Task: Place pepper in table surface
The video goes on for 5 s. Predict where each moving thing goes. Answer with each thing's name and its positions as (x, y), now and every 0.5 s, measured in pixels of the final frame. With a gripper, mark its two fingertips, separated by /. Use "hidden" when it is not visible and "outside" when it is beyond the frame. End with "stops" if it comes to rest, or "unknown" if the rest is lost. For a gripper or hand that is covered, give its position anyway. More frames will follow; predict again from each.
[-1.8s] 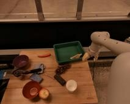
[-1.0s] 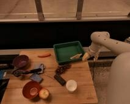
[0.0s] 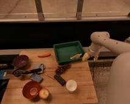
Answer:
robot's right gripper: (83, 61)/(93, 60) (82, 60)/(92, 57) (75, 55)/(85, 51) (61, 53)/(70, 47) (61, 53)/(69, 47) (60, 51)/(68, 44) (55, 44)/(61, 37) (50, 43)/(56, 35) (42, 51)/(47, 42) (41, 52)/(47, 42) (37, 57)/(41, 47)

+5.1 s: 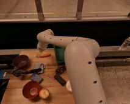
red chili pepper: (44, 55) (44, 55) (44, 55) (44, 55) (44, 55) (44, 55) (44, 55) (44, 57) (46, 58) (47, 55) (47, 49)
robot's right gripper: (37, 58)/(41, 49) (36, 59)/(41, 50) (37, 58)/(41, 49) (41, 62)/(45, 54) (42, 62)/(46, 54) (42, 61)/(46, 53) (42, 60)/(45, 53) (43, 59)/(45, 56) (45, 59)/(45, 58) (46, 56)/(46, 55) (47, 49)/(47, 49)

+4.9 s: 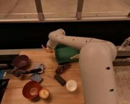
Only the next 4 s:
red chili pepper: (47, 49) (47, 50) (46, 51) (43, 56) (41, 58) (42, 58) (43, 59) stops
robot's right gripper: (47, 50)/(47, 50) (47, 47)/(47, 47) (46, 51)/(47, 51) (43, 57)/(44, 56) (40, 61)/(43, 56) (39, 62)/(44, 54) (40, 60)/(45, 52) (44, 51)/(50, 43) (48, 50)/(55, 41)

